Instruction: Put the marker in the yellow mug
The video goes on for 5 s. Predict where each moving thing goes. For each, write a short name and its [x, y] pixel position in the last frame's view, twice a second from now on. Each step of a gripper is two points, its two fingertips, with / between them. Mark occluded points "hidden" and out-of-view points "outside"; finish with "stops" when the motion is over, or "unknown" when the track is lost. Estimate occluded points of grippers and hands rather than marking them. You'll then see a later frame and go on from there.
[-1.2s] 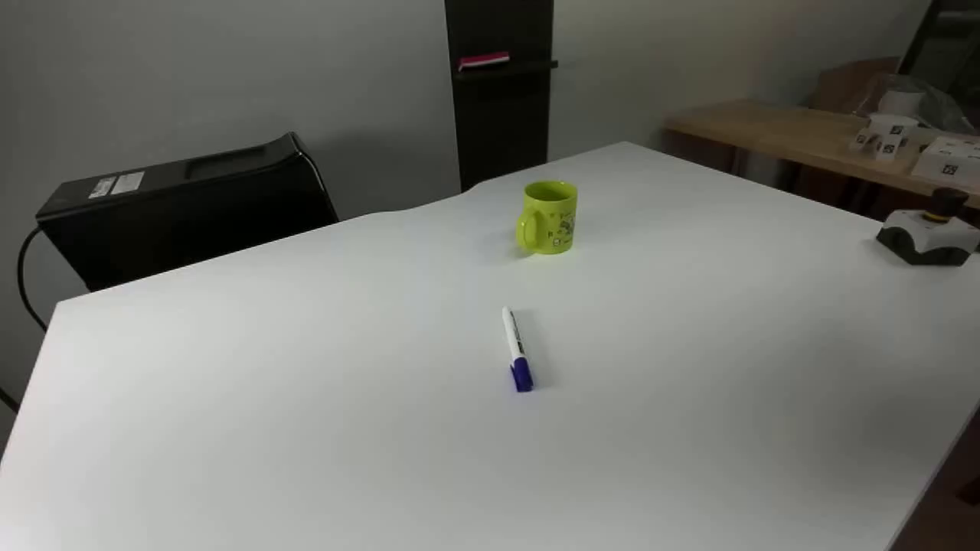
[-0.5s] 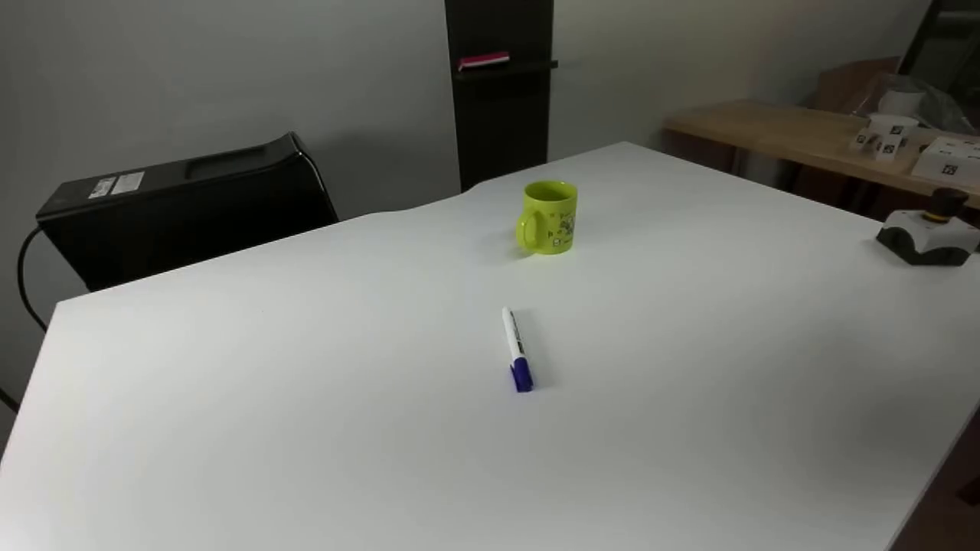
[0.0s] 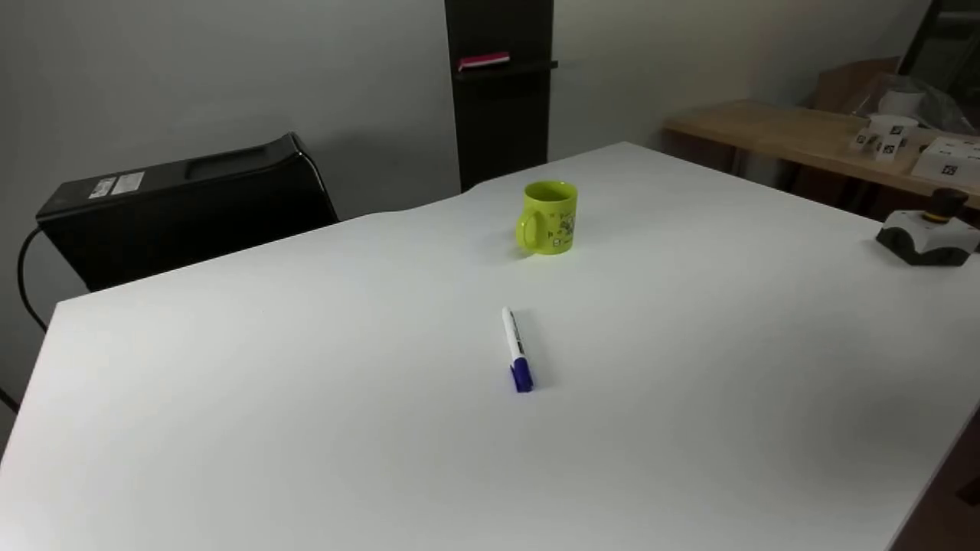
black two-finger gripper: outside [767, 80]/[821, 82] [642, 155]/[707, 153] [599, 184]/[666, 180] [568, 205]/[635, 201] [551, 260]/[620, 245] [517, 314]/[592, 297] [501, 323]/[580, 315] [501, 328]/[575, 324] [504, 337]/[559, 334] [512, 339]/[547, 337]

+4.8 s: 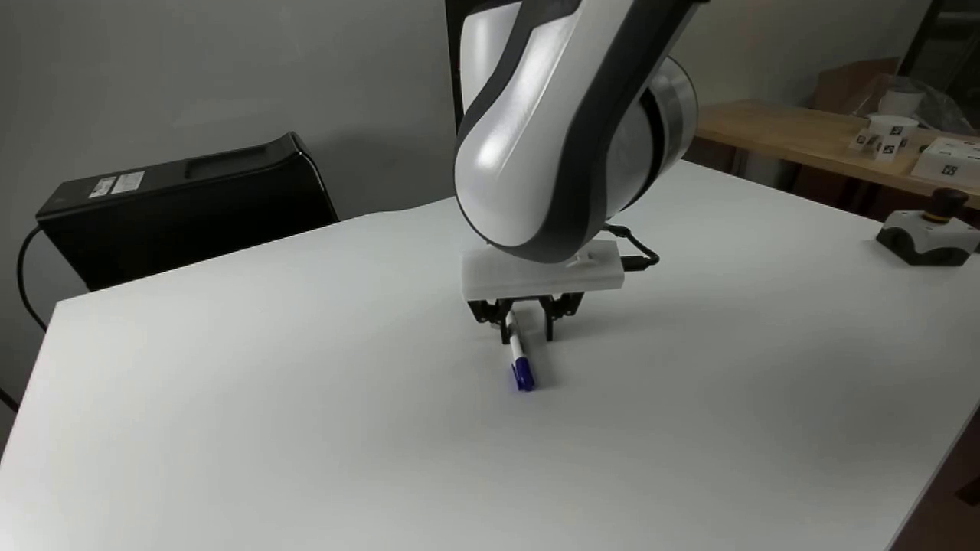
white marker with blue cap: [519, 350] [533, 343] [539, 289] [544, 232] [550, 178] [561, 146] [553, 141] [557, 158] [566, 174] [563, 190] hidden
black two-finger gripper: [505, 343]/[550, 340] [523, 333]/[543, 333] [529, 279]/[546, 279] [534, 222]/[550, 221] [541, 168]/[556, 167] [551, 135]/[566, 132] [546, 129]/[560, 127] [549, 145]/[565, 146] [559, 160]/[574, 163] [557, 177]/[573, 180] [549, 182]/[572, 185]

